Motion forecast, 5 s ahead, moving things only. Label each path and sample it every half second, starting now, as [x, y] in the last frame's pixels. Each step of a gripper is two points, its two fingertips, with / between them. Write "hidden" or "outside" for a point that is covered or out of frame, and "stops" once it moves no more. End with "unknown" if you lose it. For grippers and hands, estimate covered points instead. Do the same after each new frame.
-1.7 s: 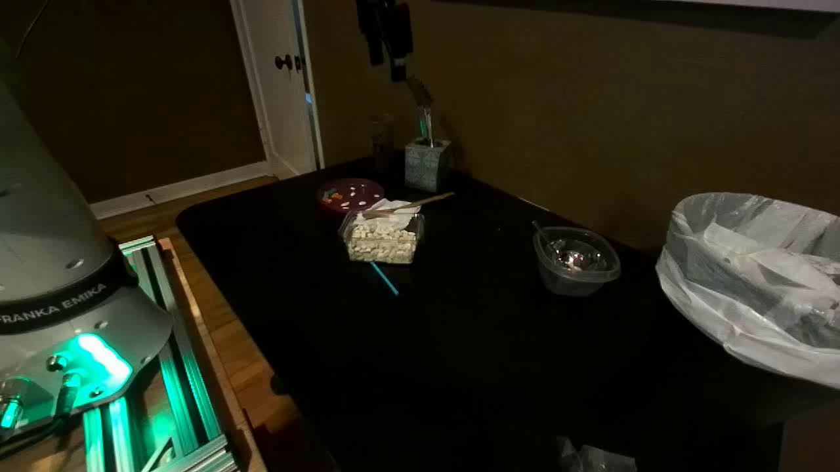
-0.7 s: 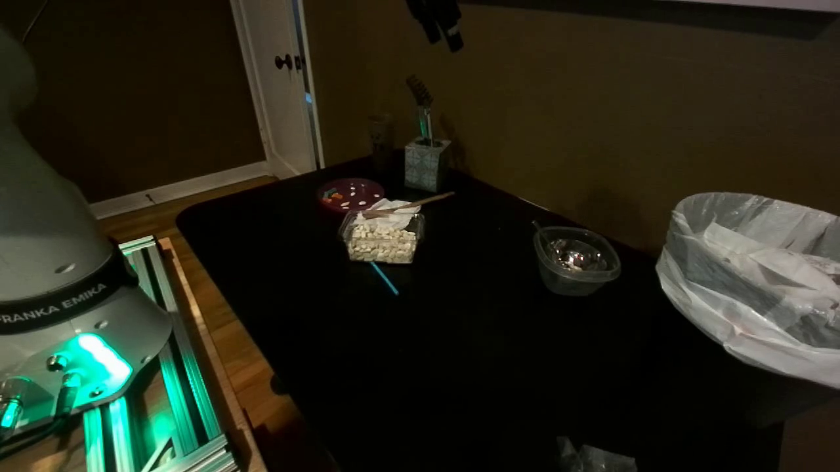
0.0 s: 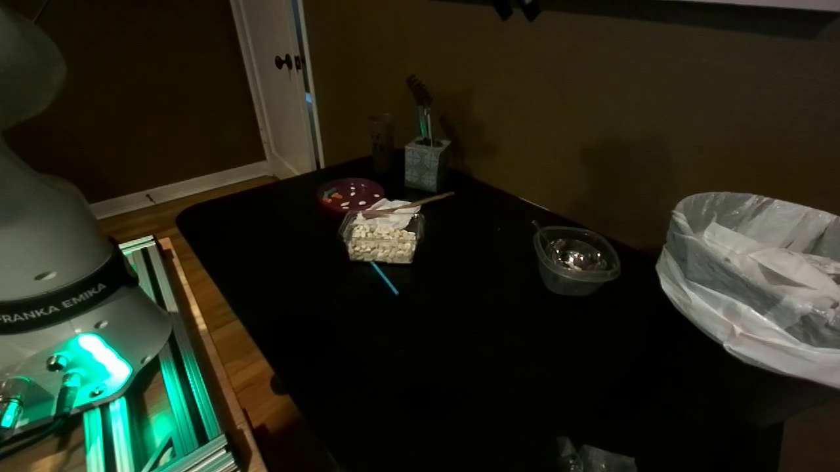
gripper: [536, 15]/[510, 16] outside outside outside/[530, 2] [555, 29]/[524, 29] outside outside [526, 27]/[502, 21] [528, 29]/[504, 23] [527, 29]/[504, 23] [518, 11]/[494, 8]

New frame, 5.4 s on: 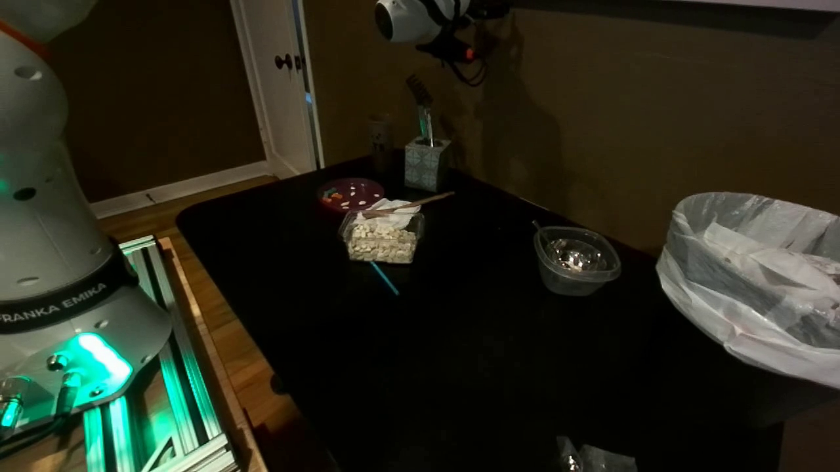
gripper: [507, 5]/[482, 5] [514, 10]/[488, 11] [512, 8]/[485, 10] [519, 20]/[492, 19] [516, 20]/[489, 20] [494, 28]/[468, 27] [495, 26]/[469, 24] [499, 26]/[472, 24] [524, 50]/[499, 47] [511, 70]/[487, 65] [508, 61]/[483, 57]

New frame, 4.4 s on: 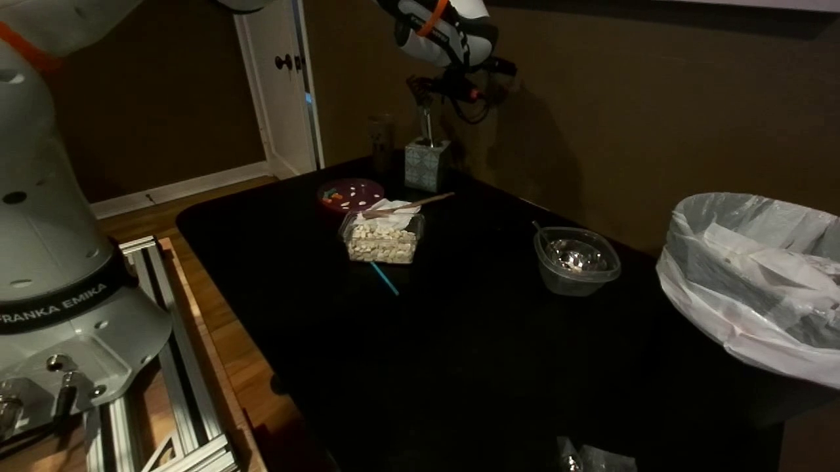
gripper: [515, 70]/[490, 65] [508, 66]/[484, 61] [508, 34]/[480, 32] [510, 39]/[480, 38] [515, 33]/[486, 33] outside outside outside outside [509, 5]/[476, 12] [518, 61]/[486, 69]

